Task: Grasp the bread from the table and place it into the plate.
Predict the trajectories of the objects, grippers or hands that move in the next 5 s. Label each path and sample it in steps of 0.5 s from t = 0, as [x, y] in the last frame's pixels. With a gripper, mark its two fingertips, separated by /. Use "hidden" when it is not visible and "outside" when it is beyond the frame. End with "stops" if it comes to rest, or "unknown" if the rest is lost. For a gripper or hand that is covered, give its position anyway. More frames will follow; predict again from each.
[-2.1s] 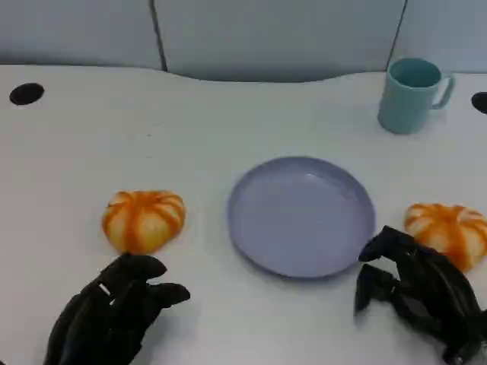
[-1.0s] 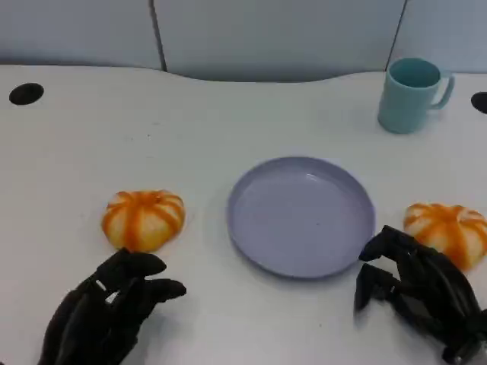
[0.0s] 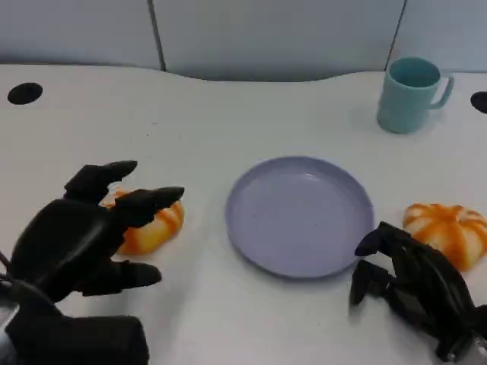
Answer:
orange striped bread: [143, 221] [143, 221] [143, 221] [143, 221] [142, 219] [141, 215] [140, 213] [141, 207] [141, 202] [147, 189] [172, 151]
left gripper: [160, 277]/[183, 190] [149, 266]/[176, 177] [138, 256]/[169, 163] [137, 250]/[166, 161] [145, 246]/[164, 167] [153, 250]/[164, 179] [156, 251]/[164, 189] [158, 242]/[166, 192] [160, 233]/[169, 195] [166, 218]/[176, 191] [189, 184]/[203, 157]

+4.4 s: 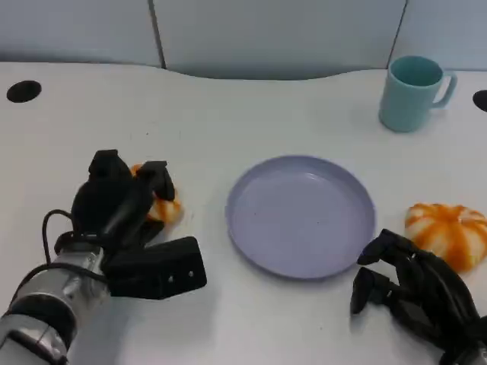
orange striped bread: [142, 197] [167, 158] [193, 120] [220, 122] [249, 153] [278, 183] [280, 187] [282, 189] [288, 227] [290, 232] [290, 232]
left gripper: [161, 225]/[170, 198] [184, 191]/[198, 164] [208, 156]/[225, 129] [232, 158]/[252, 133] [256, 185]/[279, 163] [281, 212]/[306, 193] [285, 215]/[309, 197] [287, 217]/[311, 200] [283, 227]/[334, 154] [279, 221]/[308, 124] [204, 196]/[230, 129]
right gripper: [354, 313]/[359, 262] [358, 310]/[363, 259] [361, 307]/[366, 255] [363, 305]/[367, 253] [363, 304]/[367, 252] [362, 303]/[366, 251] [361, 305]/[365, 253] [361, 306]/[364, 254] [359, 306]/[364, 252] stops

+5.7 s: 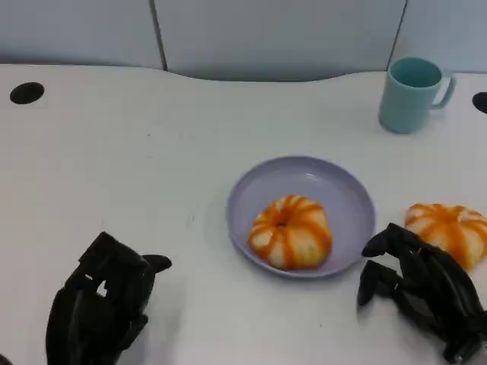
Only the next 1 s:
left gripper: [170, 263]/[148, 269] [169, 277]/[144, 282] [172, 290]/[139, 287]
right gripper: [361, 306]/[364, 254] [362, 304]/[367, 254] [364, 300]/[376, 254]

